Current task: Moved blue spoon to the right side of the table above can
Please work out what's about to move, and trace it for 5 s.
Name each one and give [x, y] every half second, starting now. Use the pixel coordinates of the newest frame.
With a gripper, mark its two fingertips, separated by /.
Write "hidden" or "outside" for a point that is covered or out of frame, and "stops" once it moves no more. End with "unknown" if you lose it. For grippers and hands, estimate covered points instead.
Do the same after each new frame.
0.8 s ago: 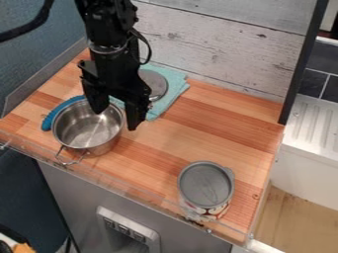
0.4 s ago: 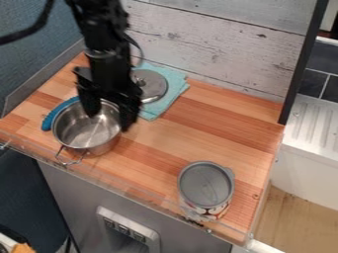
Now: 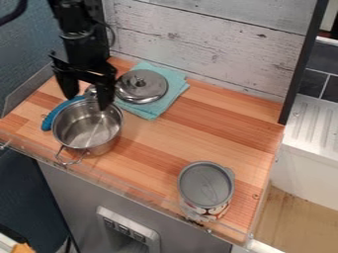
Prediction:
blue-handled spoon: [73, 102] [73, 102] [73, 102] [73, 103] [73, 103] [71, 101] [59, 94] [97, 72] [147, 84] [179, 100] [211, 117]
black robot gripper: [71, 98]/[104, 109] [59, 89]/[90, 100] [54, 89]/[83, 100] [58, 95]/[85, 105] [65, 100]/[87, 107] [67, 101]/[80, 105] [57, 93]/[69, 99] [92, 73]/[105, 78] [142, 86]/[158, 90] [173, 103]/[189, 107] [203, 119]/[220, 124]

